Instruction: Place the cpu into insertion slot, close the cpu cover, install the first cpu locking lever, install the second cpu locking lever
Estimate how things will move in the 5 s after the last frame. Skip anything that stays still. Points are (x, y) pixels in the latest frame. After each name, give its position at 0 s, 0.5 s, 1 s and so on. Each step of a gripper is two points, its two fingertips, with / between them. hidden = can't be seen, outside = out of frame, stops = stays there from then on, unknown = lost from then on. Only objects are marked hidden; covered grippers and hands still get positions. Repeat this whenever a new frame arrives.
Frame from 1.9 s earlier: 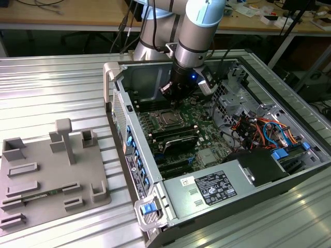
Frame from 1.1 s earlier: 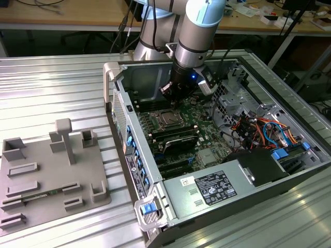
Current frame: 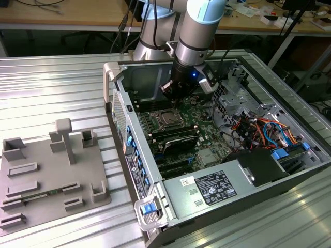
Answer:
gripper: (176, 103)/(176, 103) (177, 104)/(177, 104) (178, 105)/(178, 105) (182, 104)/(182, 105) (183, 104)/(183, 104) (184, 104)/(184, 104) (185, 102)/(185, 103) (186, 103)/(186, 103) (188, 106)/(188, 106) (190, 110)/(190, 110) (190, 113)/(190, 113)

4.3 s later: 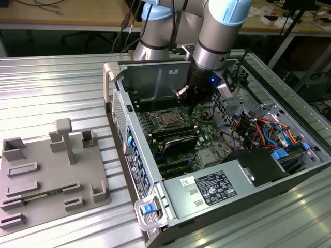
gripper: (190, 109)/(189, 109) (191, 112)/(191, 112) (188, 115)/(188, 115) (182, 117)/(182, 117) (177, 120)/(176, 120) (171, 123)/(171, 123) (169, 123)/(169, 123) (166, 124)/(165, 124) (163, 125)/(163, 125) stops

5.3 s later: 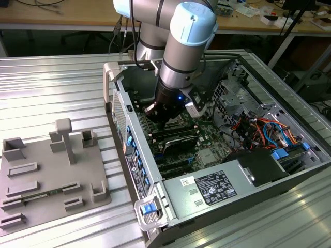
gripper: (162, 125)/(162, 125) (162, 123)/(162, 123) (163, 120)/(162, 121) (163, 120)/(163, 120) (165, 119)/(165, 119) (167, 118)/(167, 118) (169, 117)/(169, 117) (173, 116)/(173, 116) (181, 115)/(181, 115) (183, 113)/(183, 113) (184, 113)/(184, 113)

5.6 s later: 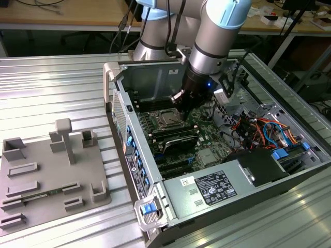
gripper: (185, 115)/(184, 115) (184, 116)/(184, 117) (181, 118)/(181, 118) (181, 118)/(181, 118) (180, 118)/(180, 118) (179, 119)/(179, 119) (176, 121)/(176, 121) (173, 122)/(173, 122) (170, 124)/(170, 124) (168, 125)/(167, 125) (166, 126)/(165, 126)

